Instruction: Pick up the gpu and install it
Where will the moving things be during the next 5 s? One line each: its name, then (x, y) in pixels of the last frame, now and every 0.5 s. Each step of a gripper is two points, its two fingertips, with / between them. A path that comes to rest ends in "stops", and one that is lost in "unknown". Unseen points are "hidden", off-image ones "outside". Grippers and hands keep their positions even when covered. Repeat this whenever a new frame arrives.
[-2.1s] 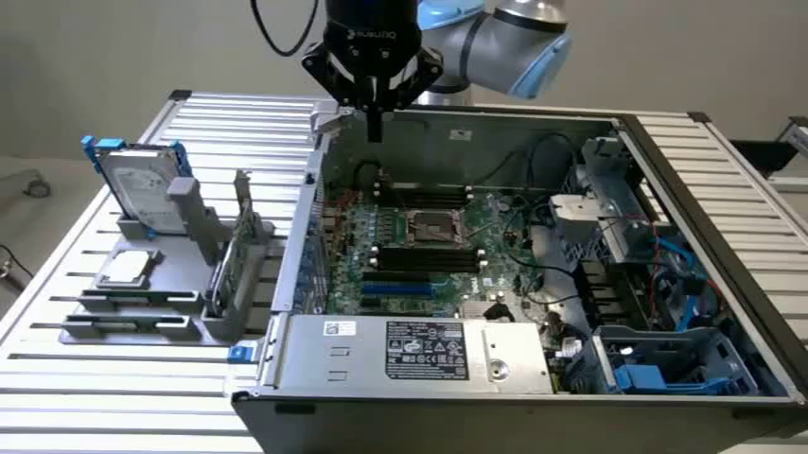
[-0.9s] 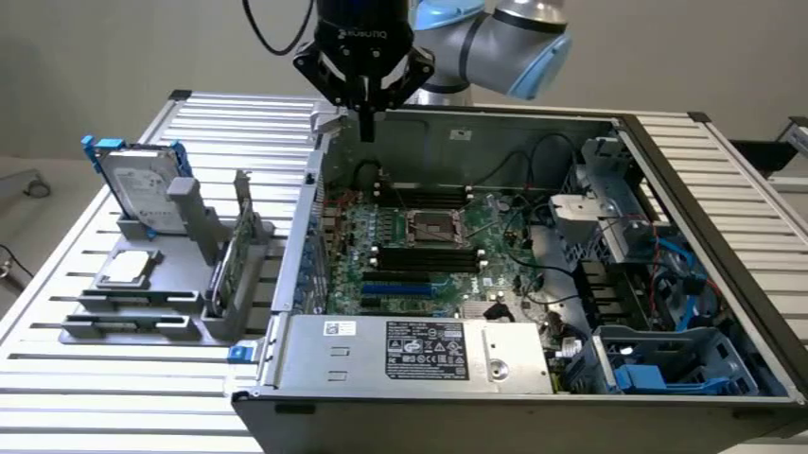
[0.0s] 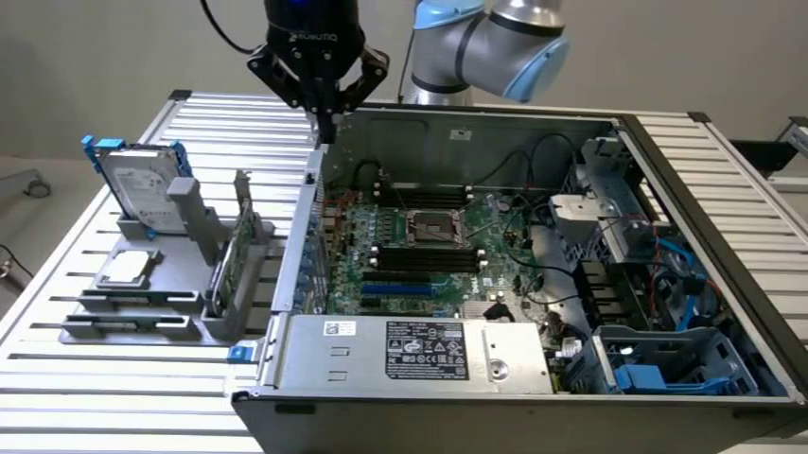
gripper: (330, 138)/(330, 138) (309, 141)/(308, 140) (288, 143)/(288, 143) (268, 147)/(267, 147) (248, 152)/(247, 152) (228, 157)/(227, 157) (217, 161)/(216, 161) (215, 161)/(215, 161) (215, 161)/(215, 161) (215, 161)/(215, 161) (222, 162)/(208, 161)

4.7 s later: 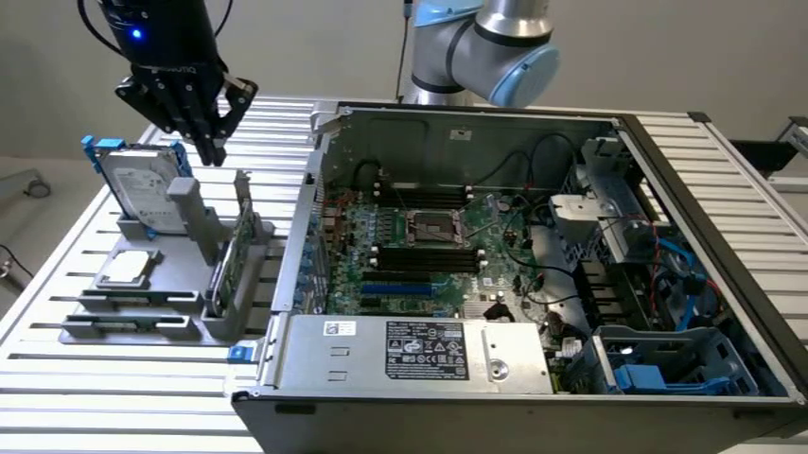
gripper: (216, 161)/(214, 161) (225, 162)/(205, 161) (224, 177)/(200, 176) (221, 196)/(196, 194) (221, 208)/(196, 206) (223, 214)/(198, 213) (225, 219)/(201, 219) (227, 225)/(203, 224) (229, 230)/(205, 230) (232, 235)/(208, 235) (234, 240)/(211, 240)

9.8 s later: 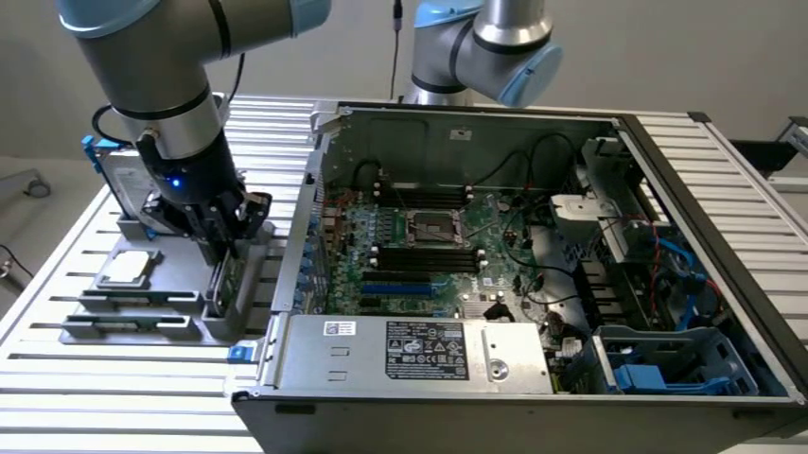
graphics card: (230, 264) (227, 256) (223, 246) (219, 235) (214, 223) (212, 210) (213, 195) (220, 179) (230, 161) (247, 150) (269, 151)
gripper: (236, 253)/(222, 253) (234, 248)/(220, 247) (230, 236)/(215, 235) (224, 222)/(210, 222) (220, 208)/(205, 208) (218, 193)/(202, 193) (220, 177)/(203, 177) (224, 159)/(207, 159) (232, 140)/(214, 139) (252, 129)/(234, 128) (276, 129)/(258, 128)

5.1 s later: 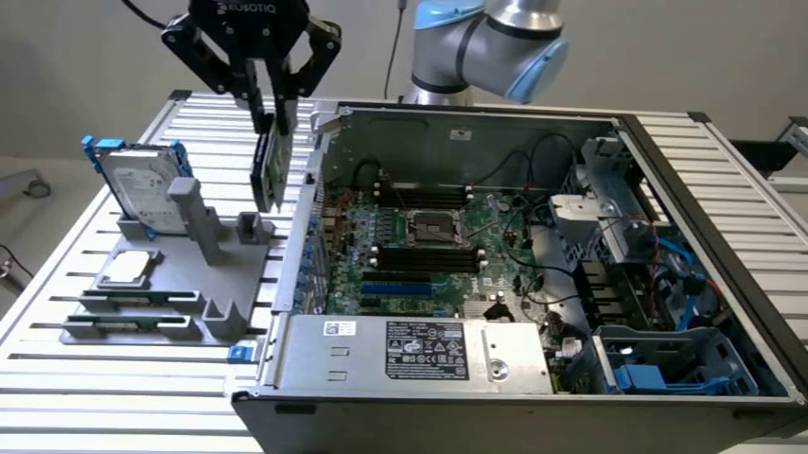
graphics card: (274, 151) (297, 152) (321, 154) (345, 158) (370, 163) (393, 168) (405, 173) (417, 178) (429, 183) stops
gripper: (281, 129)/(263, 129) (306, 129)/(287, 129) (330, 130)/(312, 130) (355, 135)/(337, 135) (378, 141)/(361, 141) (400, 147)/(383, 147) (414, 155)/(398, 154) (428, 162)/(412, 161) (440, 169)/(424, 168) stops

